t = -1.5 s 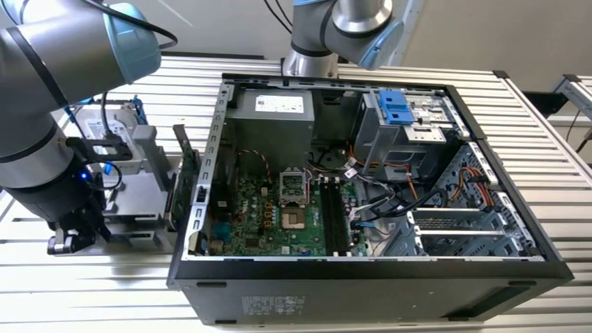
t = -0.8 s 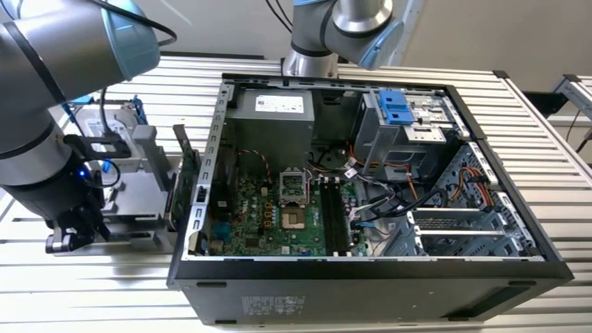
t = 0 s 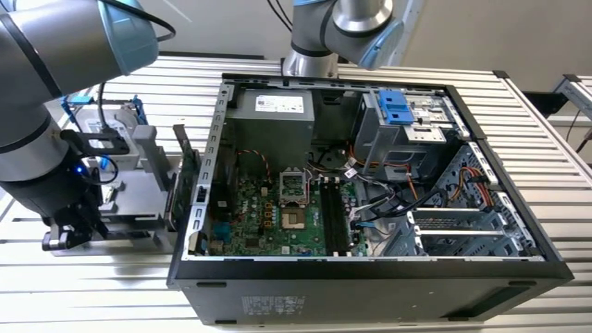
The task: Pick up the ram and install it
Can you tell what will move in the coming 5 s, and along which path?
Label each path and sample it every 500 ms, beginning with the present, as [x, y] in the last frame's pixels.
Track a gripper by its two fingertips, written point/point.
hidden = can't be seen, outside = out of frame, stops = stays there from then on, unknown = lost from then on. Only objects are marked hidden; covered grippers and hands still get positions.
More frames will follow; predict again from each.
RAM stick: [103, 235] [102, 233] [100, 231] [99, 230] [98, 228] [97, 227] [97, 226] stops
gripper: [99, 236]/[99, 236] [98, 234]/[98, 234] [96, 232]/[96, 232] [94, 230]/[94, 230] [93, 228]/[93, 228] [92, 227]/[92, 227] stops

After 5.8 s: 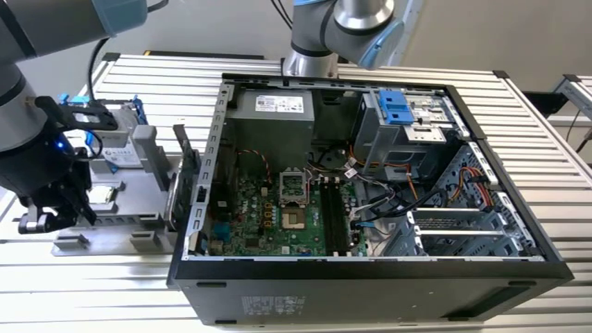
RAM stick: [92, 221] [92, 219] [91, 217] [89, 216] [87, 214] [86, 212] [85, 211] [84, 209] [82, 207] [81, 205] [79, 203]
gripper: [87, 221]/[87, 221] [86, 220]/[86, 220] [85, 218]/[85, 218] [83, 217]/[83, 217] [82, 215]/[82, 215] [80, 213]/[80, 213] [79, 211]/[79, 211] [77, 210]/[77, 210] [76, 208]/[76, 208] [74, 206]/[74, 206] [72, 204]/[72, 204]

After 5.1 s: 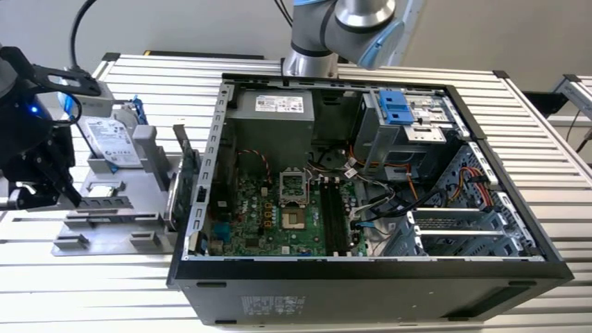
RAM stick: [79, 203] [77, 201] [76, 199] [74, 197] [72, 194] [70, 192] [68, 190] [66, 188] [64, 186] [61, 183] [59, 181]
gripper: [72, 203]/[72, 203] [70, 201]/[70, 201] [68, 199]/[68, 199] [66, 197]/[66, 197] [65, 195]/[65, 195] [63, 193]/[63, 193] [61, 190]/[61, 190] [59, 188]/[59, 188] [57, 185]/[57, 185] [55, 183]/[55, 183] [52, 180]/[52, 180]

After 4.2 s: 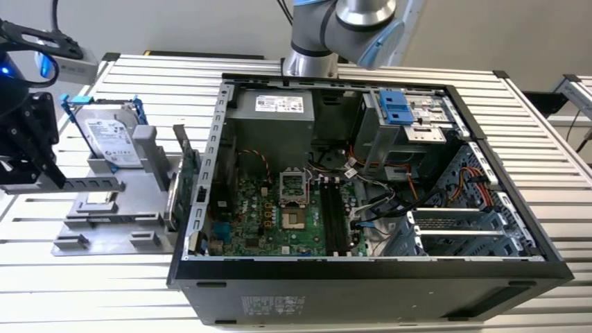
RAM stick: [63, 185] [60, 182] [58, 179] [56, 177] [53, 174] [51, 172] [49, 170] [47, 168] stops
gripper: [56, 184]/[56, 184] [54, 182]/[54, 182] [51, 179]/[51, 179] [49, 176]/[49, 176] [47, 174]/[47, 174] [45, 171]/[45, 171] [43, 169]/[43, 169] [40, 166]/[40, 166] stops

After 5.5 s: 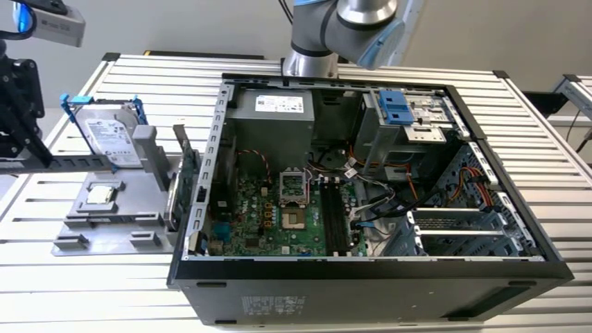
RAM stick: [47, 165] [51, 164] [54, 164] [58, 164] [61, 164] [65, 164] [69, 164] [72, 164] [75, 164] [79, 164] [82, 164]
gripper: [41, 162]/[41, 162] [44, 162]/[44, 162] [48, 162]/[48, 162] [52, 162]/[52, 162] [55, 162]/[55, 162] [58, 162]/[58, 162] [62, 162]/[62, 162] [66, 162]/[66, 162] [68, 161]/[68, 161] [73, 161]/[73, 161] [76, 161]/[76, 161]

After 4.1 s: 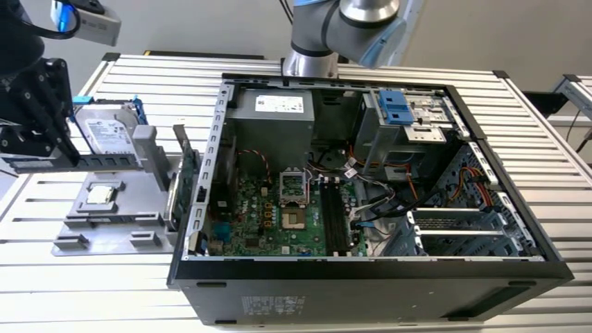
RAM stick: [76, 164] [79, 164] [83, 164] [86, 164] [89, 164] [95, 164] [102, 164] [109, 164] [116, 164] [124, 164] [131, 164]
gripper: [69, 161]/[69, 161] [73, 161]/[73, 161] [76, 161]/[76, 161] [81, 161]/[81, 161] [86, 162]/[86, 162] [91, 162]/[91, 162] [98, 162]/[98, 162] [106, 162]/[106, 162] [113, 162]/[113, 162] [121, 162]/[121, 162] [128, 162]/[128, 162]

